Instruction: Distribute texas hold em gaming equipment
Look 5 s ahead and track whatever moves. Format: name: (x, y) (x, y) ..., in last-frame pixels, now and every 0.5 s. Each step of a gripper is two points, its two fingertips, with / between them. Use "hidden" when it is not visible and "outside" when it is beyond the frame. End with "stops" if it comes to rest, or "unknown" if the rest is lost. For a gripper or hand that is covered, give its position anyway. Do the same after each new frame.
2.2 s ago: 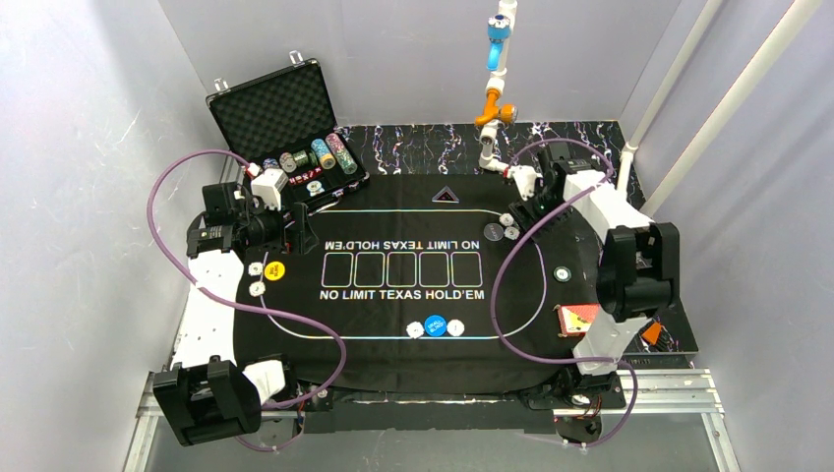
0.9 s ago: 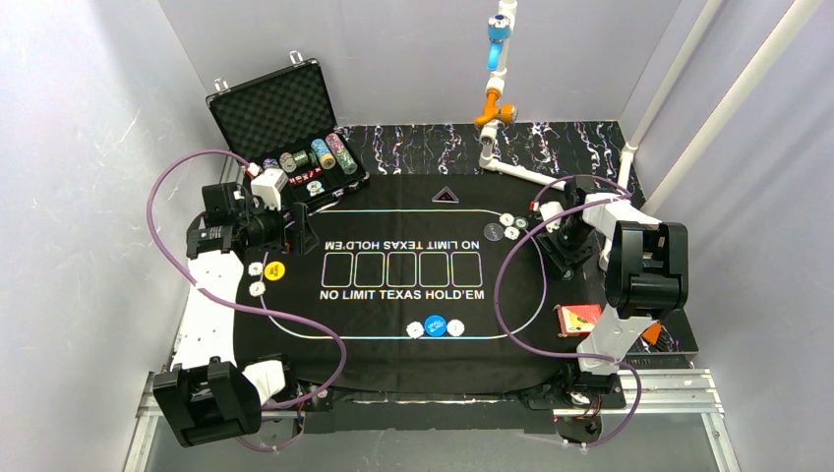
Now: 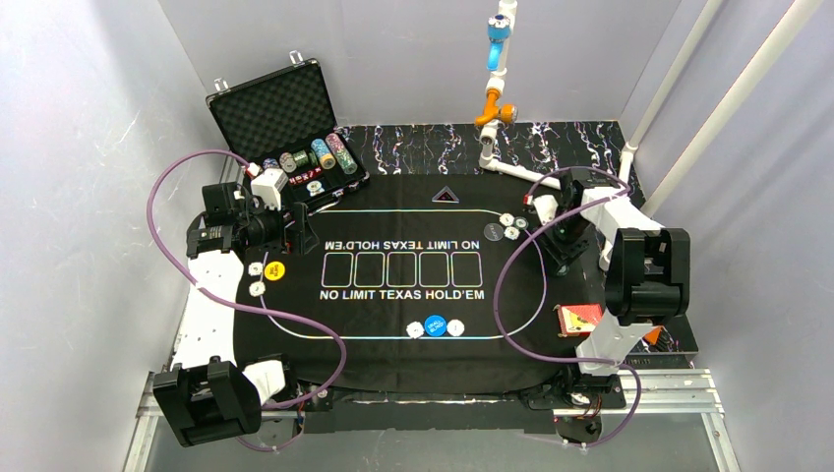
left gripper: (317, 244)/(314, 236) (341, 245)/(339, 238) (392, 254)/(390, 246) (417, 262)/(416, 254) (417, 269)/(416, 260) (409, 281)/(410, 271) (374, 283)/(376, 274) (316, 271)/(319, 260) (304, 265)/(312, 250) stops
right gripper: (558, 270)/(568, 265) (502, 261)/(512, 256) (456, 265)/(466, 261) (432, 268)/(442, 265) (428, 271)/(438, 267) (422, 285)/(433, 280) (413, 306)/(424, 302) (400, 327)/(411, 324) (392, 326)/(404, 325) stops

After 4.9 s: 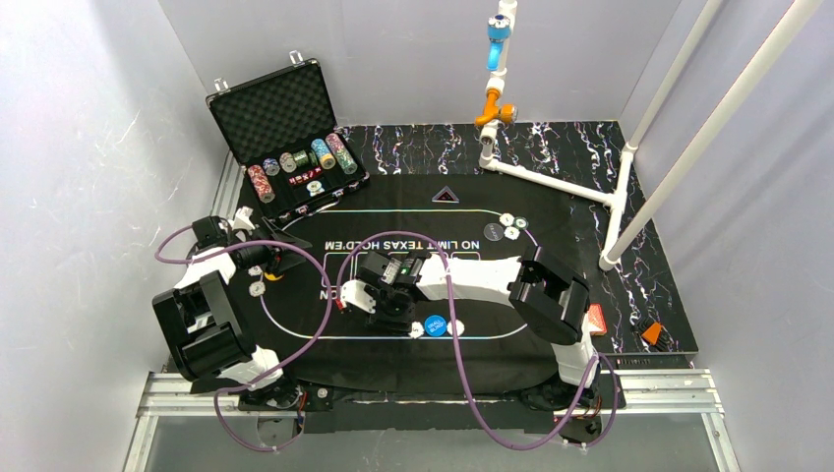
left gripper: (304, 263)/(313, 245) (304, 261)/(311, 243) (321, 270)/(324, 259) (346, 273)/(347, 262) (367, 277)/(368, 268) (364, 276)/(364, 268) (323, 256)/(323, 249) (281, 249)/(282, 241) (259, 253)/(261, 245) stops
right gripper: (391, 326)/(404, 325) (388, 318)/(406, 318) (387, 301)/(404, 305) (382, 287)/(398, 292) (376, 278)/(392, 283) (375, 278)/(391, 284) (388, 275)/(406, 282) (409, 273)/(427, 280) (422, 275)/(440, 282) (422, 275)/(440, 282) (432, 271)/(450, 279)

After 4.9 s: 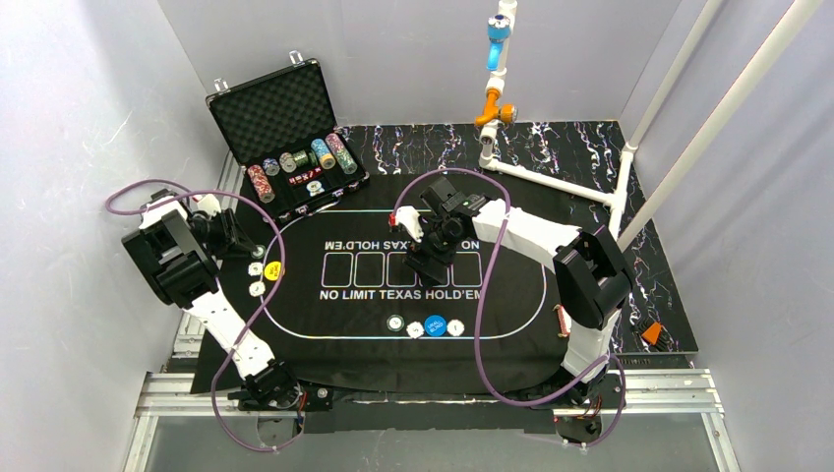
red playing card box: (580, 319) (580, 319) (580, 319) (582, 319) (582, 319) (577, 315) (560, 300) (554, 296) (553, 295) (551, 294) (524, 273)
left gripper: (255, 253)/(258, 245) (262, 233)/(262, 225) (302, 238)/(301, 230) (309, 237)/(307, 230) (312, 238)/(311, 231) (314, 239)/(313, 231) (314, 239)/(313, 231) (315, 238)/(314, 230) (312, 233)/(311, 226) (308, 228)/(306, 221) (320, 231)/(318, 225)
right gripper: (422, 275)/(440, 282) (464, 260)/(481, 269) (527, 274)/(555, 290) (539, 290)/(564, 303) (535, 299)/(561, 309) (533, 287)/(558, 298) (517, 269)/(544, 280) (526, 288)/(551, 299) (531, 294)/(555, 305) (531, 292)/(555, 303) (509, 271)/(534, 283)

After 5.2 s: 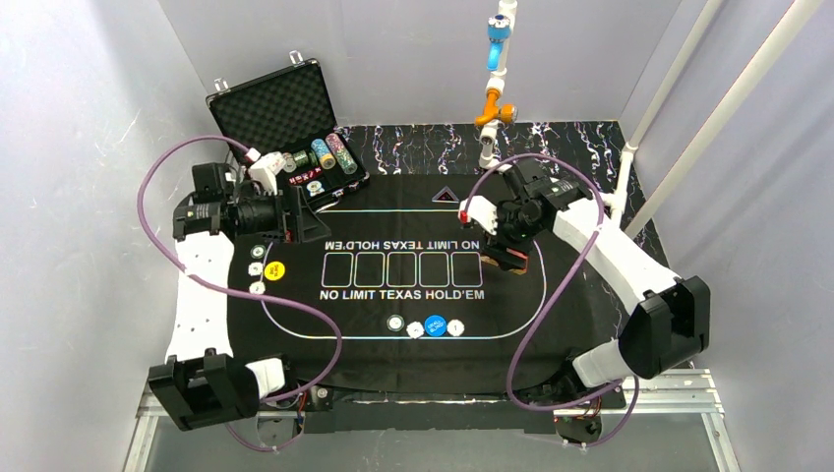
red playing card box: (504, 258) (477, 246) (464, 252) (460, 254) (458, 253) (454, 247) (441, 241) (436, 229) (438, 232) (440, 240) (440, 242)
left gripper: (331, 236)/(328, 229) (397, 236)/(394, 228) (429, 238)/(427, 228) (440, 243)/(439, 231) (447, 247)/(446, 234) (447, 248)/(447, 237) (432, 249)/(434, 240) (425, 236)/(428, 229) (429, 240)/(431, 232) (434, 248)/(435, 240) (434, 250)/(435, 242)
right gripper: (491, 257)/(517, 269) (463, 243)/(489, 254) (448, 246)/(475, 260) (443, 249)/(470, 263) (442, 248)/(470, 263) (449, 241)/(475, 256) (467, 237)/(489, 254) (466, 249)/(488, 264) (457, 254)/(479, 267) (450, 256)/(473, 269) (451, 258)/(476, 269)

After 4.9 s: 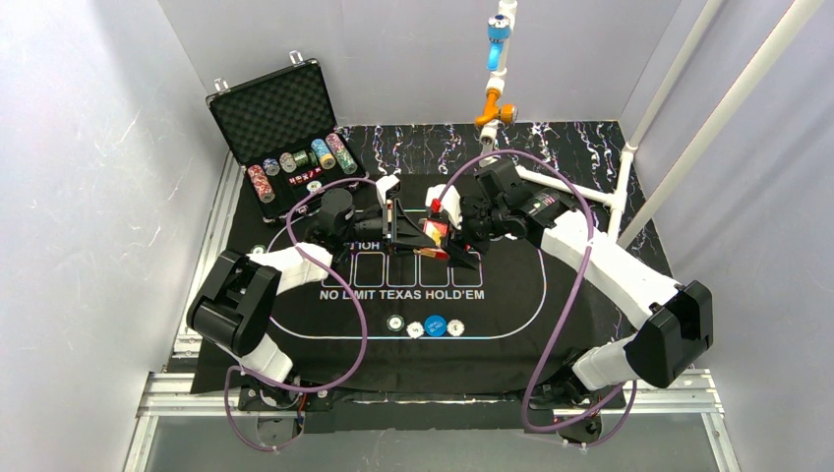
red playing card box: (440, 241) (441, 247) (447, 259) (450, 264) (452, 269) (453, 271) (453, 274) (455, 274) (455, 274) (454, 272) (443, 259)
left gripper: (434, 249)/(435, 241) (434, 255)/(435, 246) (434, 265)/(434, 253) (437, 269)/(437, 257) (439, 273)/(440, 261) (440, 275)/(442, 263) (443, 276)/(444, 266) (443, 276)/(444, 266) (444, 276)/(445, 266) (445, 277)/(447, 268) (435, 268)/(439, 261)
right gripper: (451, 257)/(476, 269) (452, 262)/(478, 273) (450, 267)/(478, 279) (448, 269)/(478, 280) (446, 270)/(477, 282) (444, 271)/(477, 284) (447, 278)/(477, 289) (450, 278)/(480, 289) (449, 274)/(480, 286) (452, 270)/(483, 282) (466, 259)/(493, 273)

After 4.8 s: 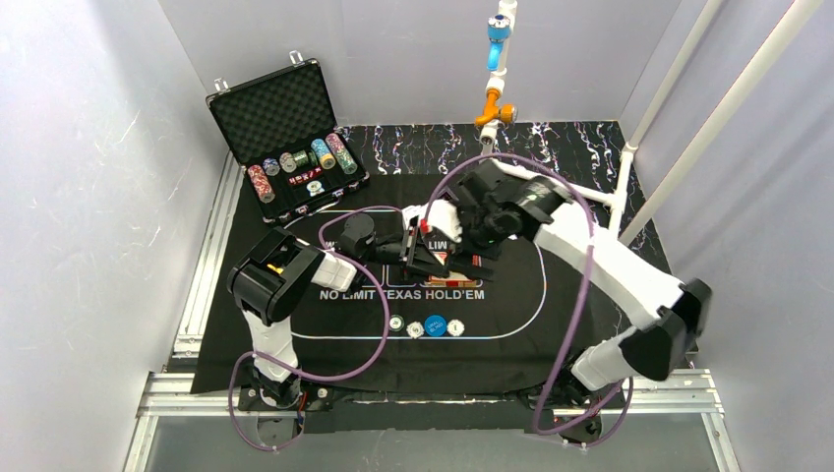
red playing card box: (453, 270) (430, 246) (420, 240) (435, 234) (449, 230) (449, 234) stops
left gripper: (446, 278)/(448, 270) (423, 256)/(427, 250) (415, 252)/(419, 247) (428, 245)/(432, 239) (440, 242)/(444, 235) (439, 245)/(443, 235) (438, 247)/(442, 235) (439, 249)/(443, 235) (442, 248)/(446, 238) stops
right gripper: (456, 267)/(487, 279) (477, 248)/(500, 266) (476, 220)/(493, 233) (473, 225)/(483, 233) (466, 230)/(473, 235) (461, 232)/(468, 238) (456, 235)/(462, 241) stops

